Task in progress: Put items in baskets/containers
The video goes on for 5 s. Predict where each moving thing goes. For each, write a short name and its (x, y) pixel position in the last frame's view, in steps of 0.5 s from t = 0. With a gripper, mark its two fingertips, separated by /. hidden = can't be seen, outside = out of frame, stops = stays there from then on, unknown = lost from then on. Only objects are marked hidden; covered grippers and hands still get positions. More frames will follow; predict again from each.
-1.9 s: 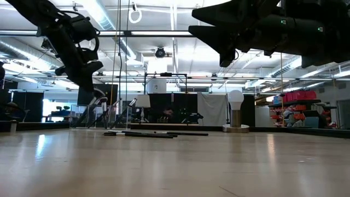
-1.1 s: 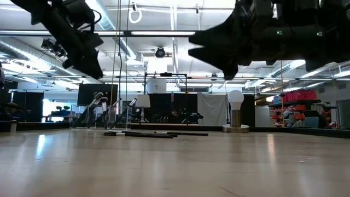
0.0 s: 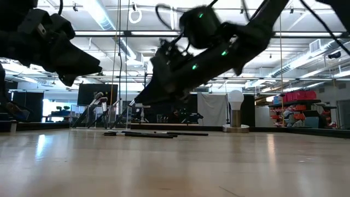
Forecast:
slim black makeup brush: (145, 134) (145, 134) (148, 135) (148, 135) (148, 135) (148, 135) (150, 127) (159, 90) (168, 52) (173, 30) (173, 30)
robot's left gripper: (102, 69)/(99, 63) (101, 68)/(98, 63) (101, 68)/(98, 63) (100, 69)/(98, 63) (100, 69)/(98, 63) (100, 69)/(98, 63) (100, 69)/(98, 63) (95, 54)/(90, 48) (96, 41)/(88, 35) (148, 66)/(149, 64) (147, 36)/(140, 28)
robot's right gripper: (135, 102)/(142, 104) (135, 128)/(141, 128) (136, 134)/(140, 133) (132, 120)/(137, 120) (134, 129)/(141, 128) (139, 136)/(144, 134) (141, 152)/(142, 152) (142, 124)/(142, 123) (158, 26)/(158, 27) (157, 15)/(157, 16) (158, 24)/(158, 25)

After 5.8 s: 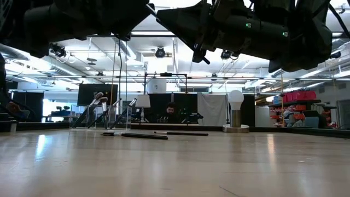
slim black makeup brush: (174, 31) (162, 46) (151, 62) (114, 67) (106, 84) (101, 96) (99, 108) (100, 111) stops
robot's left gripper: (153, 7)/outside (150, 3)/(150, 2) (145, 39)/(145, 39) (120, 49)/(120, 49) (113, 67)/(114, 67) (109, 78)/(109, 78) (109, 93)/(110, 93) (107, 85)/(110, 85) (124, 63)/(125, 59) (123, 54)/(123, 50) (120, 50)/(120, 47)
robot's right gripper: (157, 16)/(157, 16) (157, 17)/(157, 18) (172, 48)/(175, 56) (182, 54)/(184, 63) (181, 54)/(184, 64) (181, 54)/(184, 63) (181, 54)/(184, 63) (181, 55)/(184, 64) (178, 83)/(183, 90) (128, 111)/(138, 113) (131, 127)/(139, 127)

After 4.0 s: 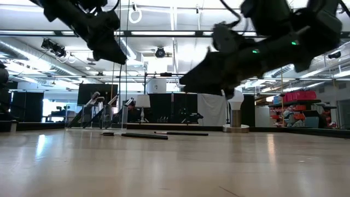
black makeup brush with pale tip: (139, 135) (139, 135) (139, 135) (148, 128) (163, 116) (178, 104) (175, 77) (172, 51) (169, 24) (171, 26) (171, 27)
robot's left gripper: (124, 63)/(125, 59) (123, 54)/(123, 50) (120, 50)/(120, 47) (120, 51)/(120, 48) (119, 52)/(119, 50) (119, 60)/(118, 58) (156, 48)/(151, 44) (163, 28)/(152, 18) (164, 22)/(159, 14) (159, 10)/(156, 3) (159, 9)/(156, 3)
robot's right gripper: (178, 83)/(183, 90) (128, 111)/(138, 113) (131, 127)/(139, 127) (130, 134)/(136, 133) (143, 147)/(143, 147) (165, 100)/(165, 100) (158, 29)/(158, 30) (157, 15)/(157, 16) (157, 13)/(157, 14) stops

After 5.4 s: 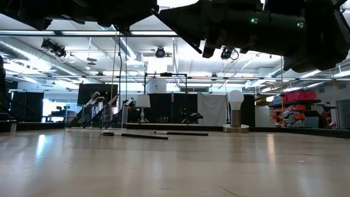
black makeup brush with pale tip: (172, 27) (173, 27) (174, 28) (145, 48) (117, 71) (112, 85) (112, 96) (112, 108) (116, 111) stops
robot's left gripper: (158, 9)/(156, 4) (158, 7)/(155, 2) (155, 7)/(154, 6) (137, 31)/(136, 30) (116, 57)/(116, 57) (113, 69)/(114, 69) (118, 83)/(119, 82) (116, 94)/(117, 94) (122, 97)/(123, 97) (124, 87)/(127, 87) (134, 72)/(134, 69)
robot's right gripper: (160, 15)/(160, 15) (161, 17)/(161, 18) (161, 16)/(161, 17) (172, 24)/(177, 31) (181, 34)/(186, 44) (181, 39)/(186, 48) (181, 39)/(186, 48) (181, 40)/(186, 48) (181, 40)/(186, 48) (182, 48)/(187, 55) (172, 98)/(179, 103)

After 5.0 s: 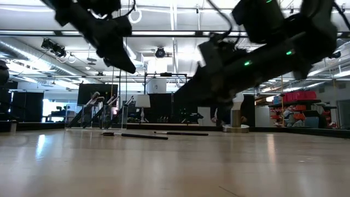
makeup brush with wide dark bristles: (135, 136) (135, 136) (138, 136) (146, 94) (153, 52) (159, 19) (160, 20) (160, 22) (154, 30) (149, 38) (122, 51)
robot's left gripper: (134, 72)/(134, 69) (128, 64)/(128, 62) (122, 55)/(121, 53) (110, 57)/(108, 55) (103, 65)/(98, 61) (107, 37)/(95, 32) (142, 8)/(124, 2) outside outside outside (125, 31)/(124, 31)
robot's right gripper: (172, 98)/(179, 103) (116, 129)/(127, 127) (133, 147)/(134, 147) (147, 135)/(147, 135) (159, 49)/(159, 49) outside/(147, 0) outside outside/(146, 1) outside/(146, 1) (144, 20)/(143, 27) (172, 51)/(174, 58)

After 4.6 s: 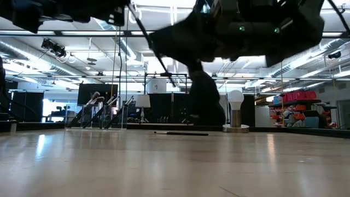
makeup brush with wide dark bristles: (148, 40) (115, 53) (99, 72) (86, 92) (78, 105) (78, 107) stops
robot's left gripper: outside (120, 34)/(120, 34) (104, 59)/(104, 59) (97, 79)/(98, 79) (92, 84)/(94, 84) (92, 83)/(96, 84) (95, 77)/(102, 78) (129, 58)/(130, 51) (130, 46)/(123, 37) (127, 44)/(118, 35) (126, 45)/(118, 35)
robot's right gripper: (149, 36)/(148, 45) (172, 53)/(174, 60) (169, 60)/(171, 65) (168, 56)/(170, 61) (168, 55)/(169, 61) (168, 55)/(169, 61) (168, 56)/(169, 62) (173, 100)/(177, 103) (167, 133)/(173, 130) (169, 136)/(172, 134) (166, 138)/(168, 136)

